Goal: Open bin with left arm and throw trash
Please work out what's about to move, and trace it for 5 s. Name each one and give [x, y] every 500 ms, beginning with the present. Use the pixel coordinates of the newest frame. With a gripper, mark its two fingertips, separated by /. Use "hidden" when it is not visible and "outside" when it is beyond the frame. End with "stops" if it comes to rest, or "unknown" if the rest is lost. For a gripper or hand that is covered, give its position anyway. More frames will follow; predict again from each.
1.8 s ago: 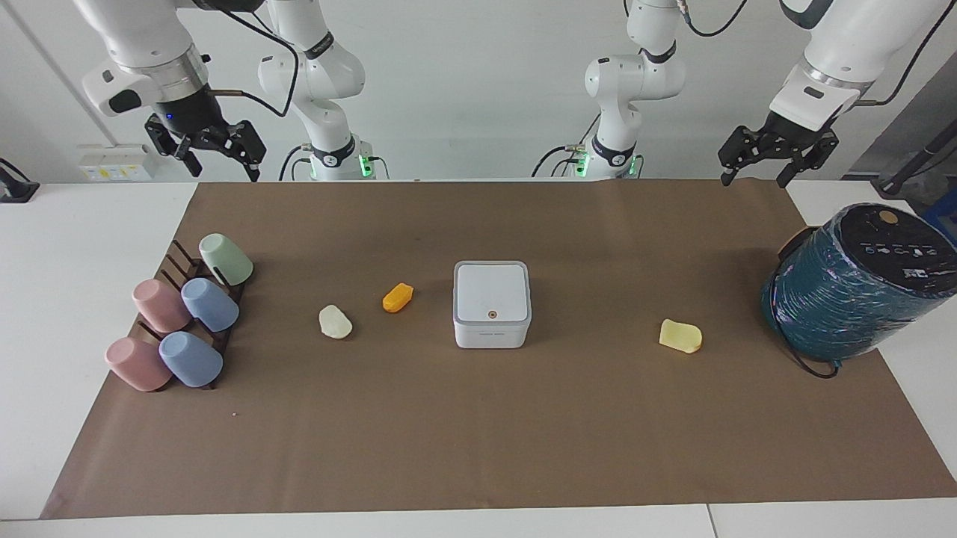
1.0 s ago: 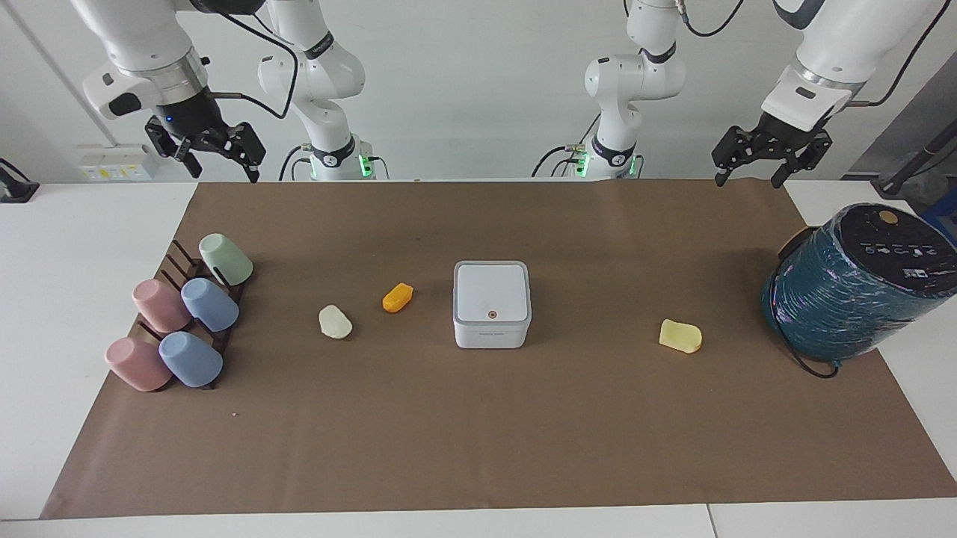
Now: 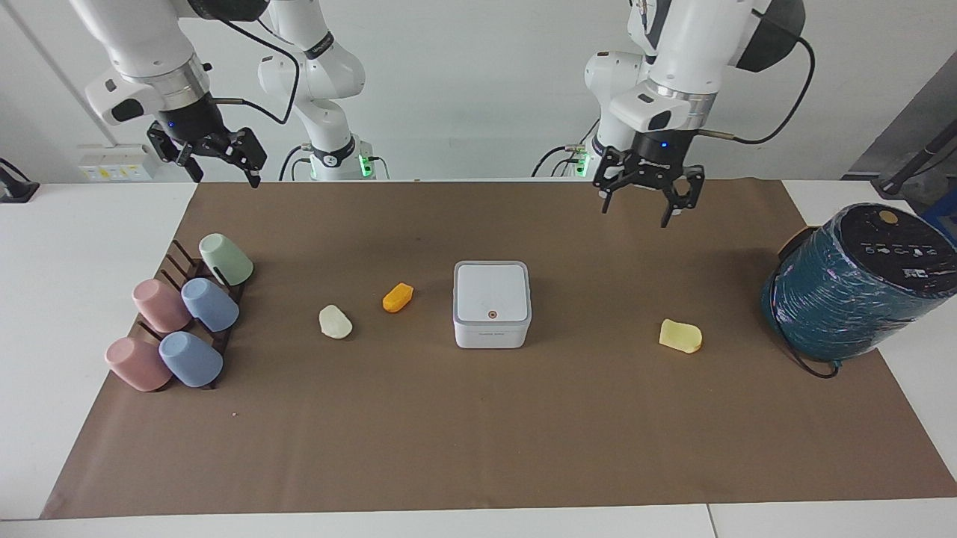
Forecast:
off-white scrap: [335, 321] [335, 321] [335, 321] [335, 321] [335, 321] [335, 321] [335, 321] [336, 325] [388, 305] [445, 291] [488, 295]
robot's left gripper: [607, 211]/[661, 224] [517, 260]/[555, 269] [515, 292]/[516, 292] [501, 311]/[502, 311] [494, 320]/[494, 320] [503, 300]/[503, 300] [543, 260]/[544, 260] [589, 279]/[591, 279] [619, 303]/[650, 302] [641, 324]/[684, 321] [643, 342]/[683, 339]
robot's right gripper: [202, 180]/[255, 185] [202, 180]/[256, 185] [215, 202]/[267, 206] [254, 236]/[302, 238] [295, 264]/[341, 267] [302, 319]/[347, 309] [315, 323]/[355, 308] [327, 324]/[341, 320] [355, 304]/[360, 303] [449, 279]/[452, 278] [488, 285]/[492, 284]

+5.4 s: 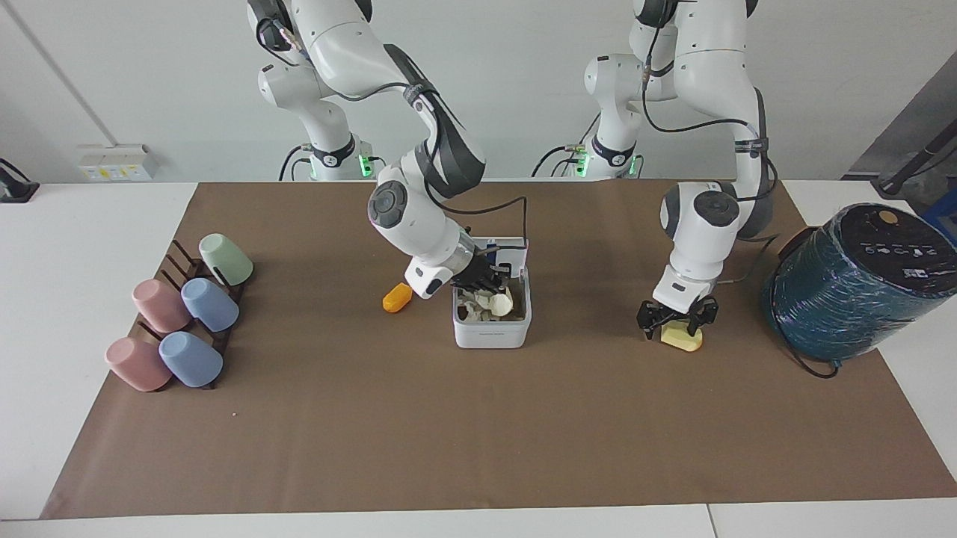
pale yellow scrap: [680, 336] [679, 338] [680, 338] [656, 320] [631, 307] [584, 295] [532, 286] [506, 302] [501, 312] stops
robot's left gripper: [651, 339]/[690, 336] [668, 339]/[678, 338] [675, 337]/[677, 337] [653, 314]/[656, 314] [616, 304]/[619, 304] [571, 292]/[575, 292] [522, 283]/[526, 283] [482, 268]/[510, 273] [514, 252]/[561, 256] [631, 219]/[679, 222] [699, 213]/[750, 215]
robot's right gripper: [500, 292]/[504, 291] [501, 302]/[505, 302] [501, 292]/[519, 290] [487, 287]/[526, 282] [478, 281]/[518, 275] [414, 275]/[461, 268] [323, 283]/[367, 285] [346, 285]/[382, 296] [372, 290]/[404, 303] [380, 293]/[409, 303] [396, 298]/[408, 303]

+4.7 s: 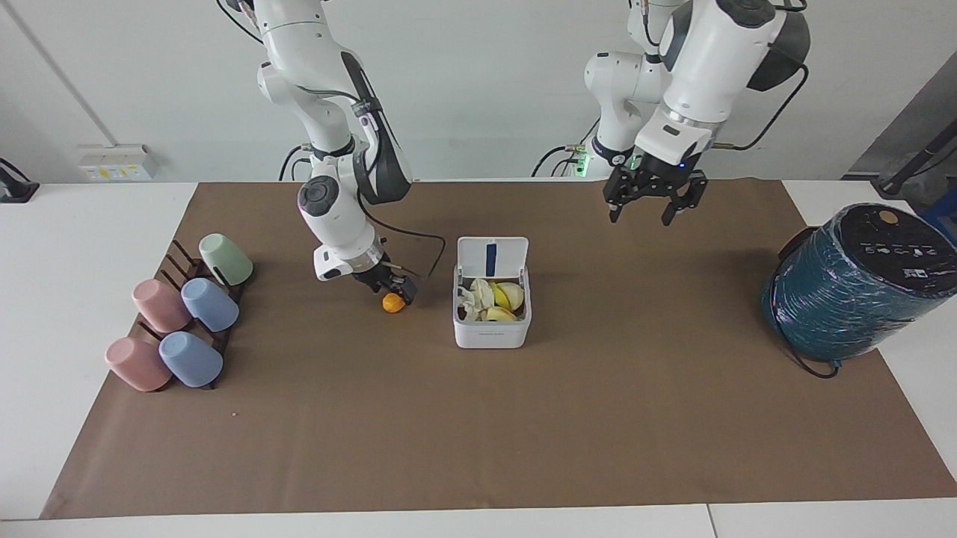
orange scrap: [396, 299] [399, 293] [450, 291] [480, 294] [489, 300] [490, 302] [496, 302] stops
robot's left gripper: [665, 219]/[714, 221] [712, 204]/[766, 205] [722, 202]/[778, 203] [727, 191]/[782, 190] stops
robot's right gripper: [387, 297]/[407, 304] [398, 294]/[410, 301] [435, 281]/[447, 289] [477, 297]/[488, 306] [493, 297]/[505, 306] [488, 299]/[502, 311] [482, 286]/[511, 308] [433, 263]/[466, 282] [309, 267]/[359, 278] [194, 242]/[251, 249] [165, 185]/[218, 193]

